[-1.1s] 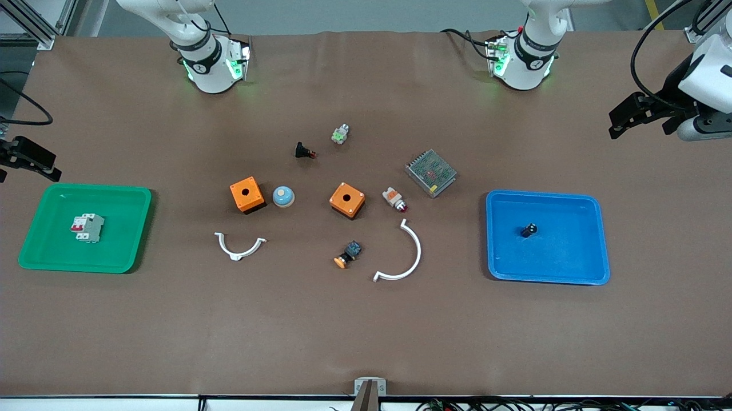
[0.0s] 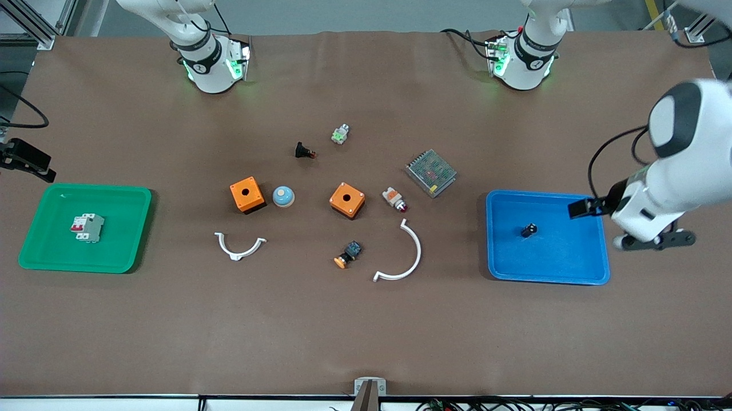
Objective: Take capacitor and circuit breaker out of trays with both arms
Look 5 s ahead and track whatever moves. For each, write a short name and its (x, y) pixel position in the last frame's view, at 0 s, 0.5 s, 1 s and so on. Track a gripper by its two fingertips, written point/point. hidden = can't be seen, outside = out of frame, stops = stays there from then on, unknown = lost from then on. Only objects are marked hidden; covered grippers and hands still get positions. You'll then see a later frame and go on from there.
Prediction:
white circuit breaker: (87, 227) (87, 227) (87, 227) (87, 227) (87, 227) (87, 227) (88, 228) (86, 218) (121, 209) (178, 208) (223, 212)
small black capacitor: (528, 231) (528, 231) (528, 231) (528, 231) (528, 231) (528, 231) (529, 232) (516, 227) (459, 212) (402, 213) (387, 226)
robot's left gripper: (570, 217)/(609, 213) (535, 248)/(566, 243) (524, 245)/(550, 240) (520, 237)/(544, 233) (518, 233)/(540, 229) (519, 231)/(539, 228) (522, 231)/(533, 229) (521, 230)/(533, 228) (459, 212)/(471, 208) (404, 211)/(414, 206) (384, 240)/(394, 235)
robot's right gripper: outside/(50, 179) outside/(33, 204) (6, 230)/(44, 228) (46, 237)/(77, 234) (64, 232)/(92, 230) (73, 229)/(91, 228) (78, 230)/(90, 229) (66, 222)/(79, 220) (105, 209)/(120, 209) (166, 209)/(182, 210) (229, 207)/(243, 209)

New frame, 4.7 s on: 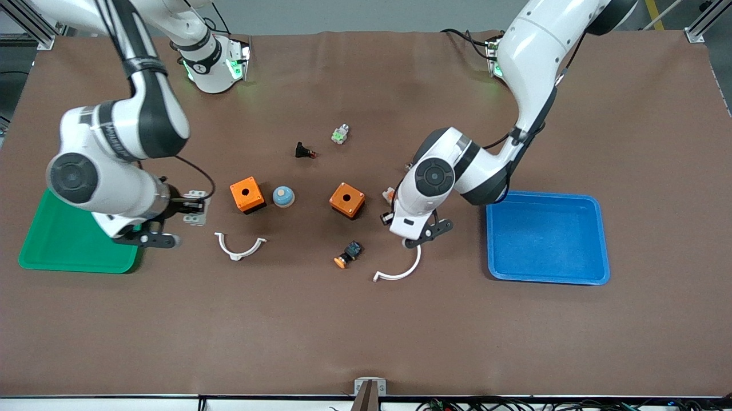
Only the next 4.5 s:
white circuit breaker: (196, 208) (236, 214) (277, 220) (293, 221) (300, 220) stops
small black capacitor: (389, 218) (386, 229) (384, 240) (386, 244) stops
robot's left gripper: (393, 221)/(403, 216) (385, 243)/(394, 238) (384, 247)/(394, 242) (384, 247)/(394, 242) (382, 254)/(407, 242) (426, 255)/(459, 244) (518, 243)/(560, 232) (602, 199)/(652, 192) (629, 156)/(681, 153) (615, 139)/(666, 136)
robot's right gripper: (186, 208)/(202, 209) (246, 208)/(260, 210) (280, 213)/(293, 215) (286, 218)/(298, 221) (292, 220)/(304, 222) (279, 212)/(308, 218) (232, 183)/(266, 190) (142, 157)/(179, 158) (72, 148)/(114, 149) (55, 144)/(99, 144)

